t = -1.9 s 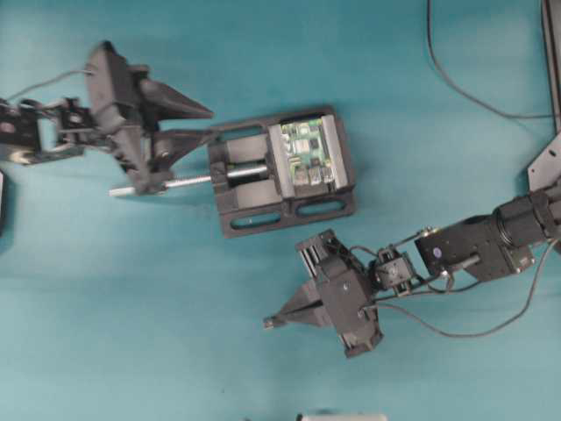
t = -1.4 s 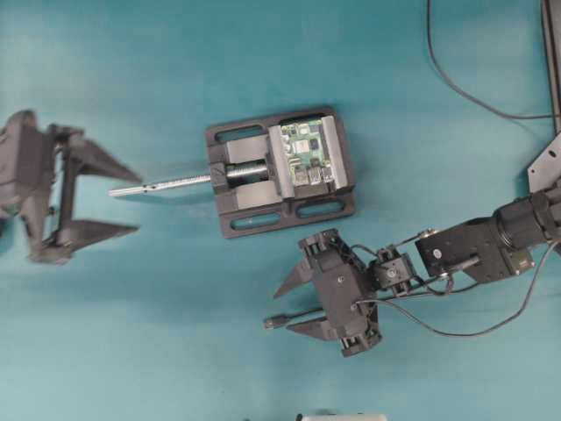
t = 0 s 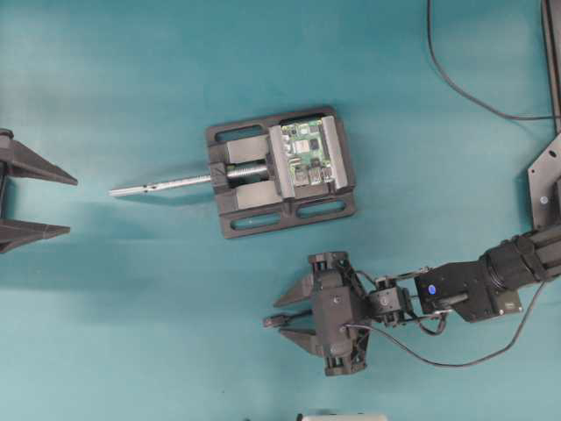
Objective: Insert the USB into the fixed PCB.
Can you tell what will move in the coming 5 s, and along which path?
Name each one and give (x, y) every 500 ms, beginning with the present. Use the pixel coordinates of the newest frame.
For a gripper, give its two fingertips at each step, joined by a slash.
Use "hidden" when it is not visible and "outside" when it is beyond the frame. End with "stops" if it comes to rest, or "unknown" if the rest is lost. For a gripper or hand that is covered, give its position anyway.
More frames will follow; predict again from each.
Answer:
black USB cable plug: (276, 322) (277, 323) (279, 325) (279, 325) (294, 267) (319, 237) (340, 221) (341, 208) (332, 201) (332, 199) (333, 194)
robot's right gripper: (287, 353)/(279, 316) (293, 355)/(286, 323) (295, 346)/(292, 330) (301, 339)/(298, 324) (296, 269)/(301, 254) (327, 231)/(342, 222) (343, 224)/(358, 218) (341, 218)/(357, 214) (333, 207)/(350, 204) (333, 202)/(350, 199) (335, 200)/(351, 198)

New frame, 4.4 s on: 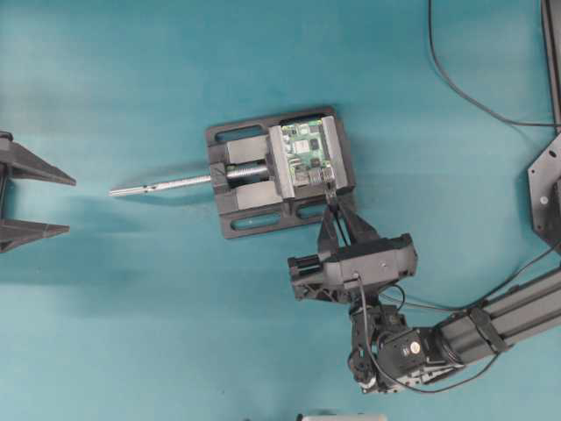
black USB cable plug: (332, 200) (333, 195) (333, 192) (332, 189) stops
robot's right gripper: (333, 203)/(350, 201) (334, 201)/(350, 199) (335, 197)/(352, 194) (334, 195)/(350, 192) (333, 194)/(350, 192) (335, 191)/(351, 189) (337, 188)/(353, 186) (335, 186)/(352, 184) (332, 186)/(348, 183) (329, 184)/(346, 181) (326, 179)/(343, 177)

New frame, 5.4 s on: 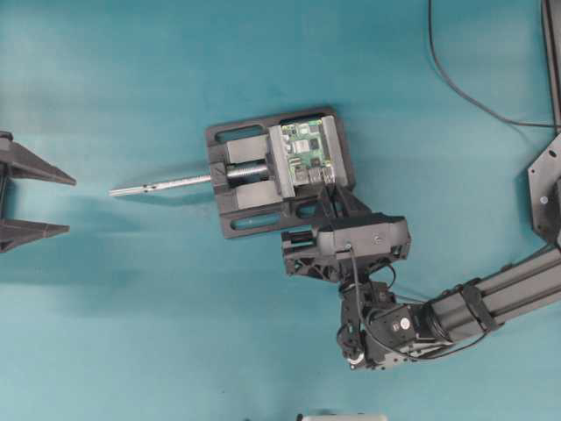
robot's right gripper: (326, 178)/(342, 176) (321, 171)/(338, 170) (322, 171)/(338, 169) (323, 173)/(339, 171) (315, 177)/(346, 173) (315, 196)/(347, 191) (338, 192)/(370, 183) (381, 164)/(406, 143) (430, 125)/(445, 95) (457, 156)/(464, 126) (460, 158)/(466, 127)

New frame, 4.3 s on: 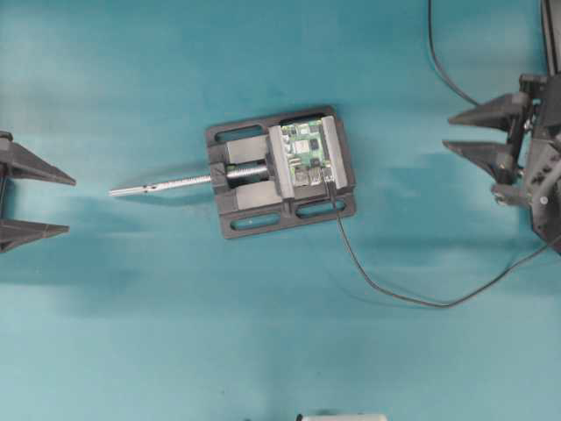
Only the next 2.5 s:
robot's right gripper: (449, 142)/(458, 111) (460, 157)/(466, 126) (459, 175)/(463, 144) (459, 184)/(462, 152) stops

